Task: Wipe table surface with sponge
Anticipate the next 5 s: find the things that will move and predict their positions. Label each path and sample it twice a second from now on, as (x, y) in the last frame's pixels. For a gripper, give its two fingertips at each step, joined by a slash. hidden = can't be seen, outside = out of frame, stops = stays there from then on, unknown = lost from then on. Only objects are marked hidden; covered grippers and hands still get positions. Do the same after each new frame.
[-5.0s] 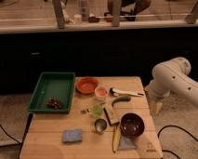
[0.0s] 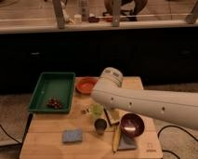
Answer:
robot's right gripper: (116, 119)/(103, 98) (113, 122)/(99, 101) (110, 126)/(95, 105) (105, 130)/(89, 110) (102, 135)/(86, 115) (97, 138)/(81, 119) (94, 140)/(77, 121) (91, 142)/(74, 123) (86, 144)/(69, 125) (83, 145)/(67, 127) (80, 147)/(65, 128)

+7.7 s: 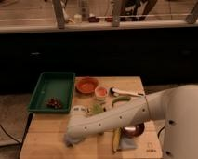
robot's right gripper: (72, 146)/(71, 143) (73, 143)/(72, 142) (74, 140)/(73, 139) (77, 141)/(72, 136) (81, 146)/(66, 131) (81, 146)/(65, 129) (81, 145)/(65, 128) (80, 144)/(67, 130) (75, 140)/(71, 136) (73, 138)/(72, 137) (75, 138)/(74, 137)

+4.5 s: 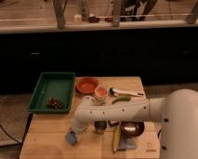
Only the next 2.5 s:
blue sponge: (74, 136) (75, 135) (71, 132) (63, 134) (62, 139) (72, 140)
robot's right gripper: (73, 138)/(72, 137) (75, 138)/(74, 137) (73, 133)/(72, 132) (60, 134)/(59, 133) (58, 144)/(57, 143) (72, 140)/(71, 139)

